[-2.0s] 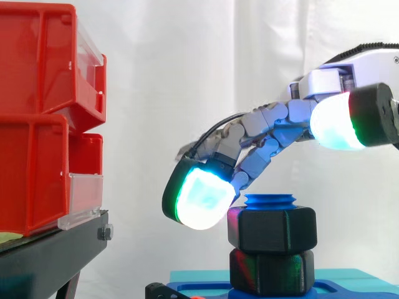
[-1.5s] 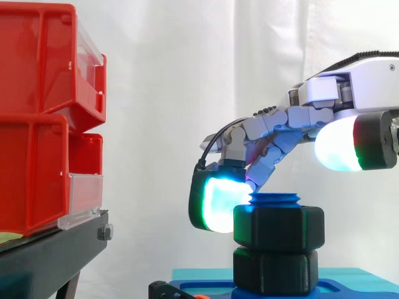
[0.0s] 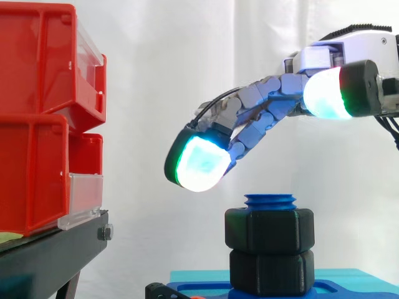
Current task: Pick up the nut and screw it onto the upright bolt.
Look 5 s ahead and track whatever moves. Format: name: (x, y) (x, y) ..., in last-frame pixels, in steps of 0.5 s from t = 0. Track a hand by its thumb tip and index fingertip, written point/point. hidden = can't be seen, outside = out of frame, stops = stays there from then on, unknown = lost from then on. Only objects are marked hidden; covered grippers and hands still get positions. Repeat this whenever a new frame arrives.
black hex nut: (269, 231) (269, 231) (273, 230) (278, 229) (280, 227) (281, 226) (277, 228) (272, 231) stops
five-fingered robot hand: (307, 96)/(193, 187) (306, 100)/(186, 203) (302, 130)/(195, 241) (297, 150)/(206, 261) (297, 156)/(214, 258) (299, 164)/(221, 255) (300, 162)/(236, 250) (300, 161)/(263, 241) (295, 143)/(220, 224) (299, 134)/(214, 227) (301, 141)/(221, 231)

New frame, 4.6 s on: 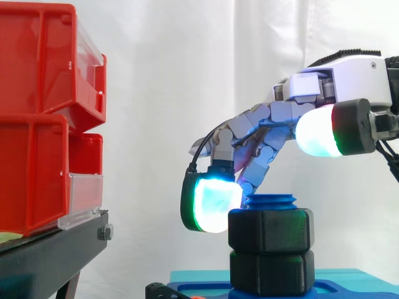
five-fingered robot hand: (300, 133)/(215, 229) (301, 144)/(223, 232) (303, 154)/(230, 234) (305, 163)/(237, 237) (305, 165)/(241, 239) (306, 165)/(239, 245) (305, 163)/(219, 243) (308, 161)/(218, 242) (311, 162)/(222, 244) (311, 171)/(226, 249) (311, 175)/(231, 251)

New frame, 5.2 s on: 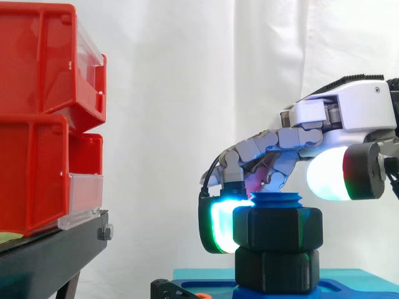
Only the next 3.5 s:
five-fingered robot hand: (310, 175)/(233, 250) (325, 133)/(242, 208) (340, 91)/(251, 165) (391, 9)/(304, 83) (398, 56)/(328, 128) (372, 45)/(305, 116) (364, 28)/(291, 104) (362, 22)/(287, 101)

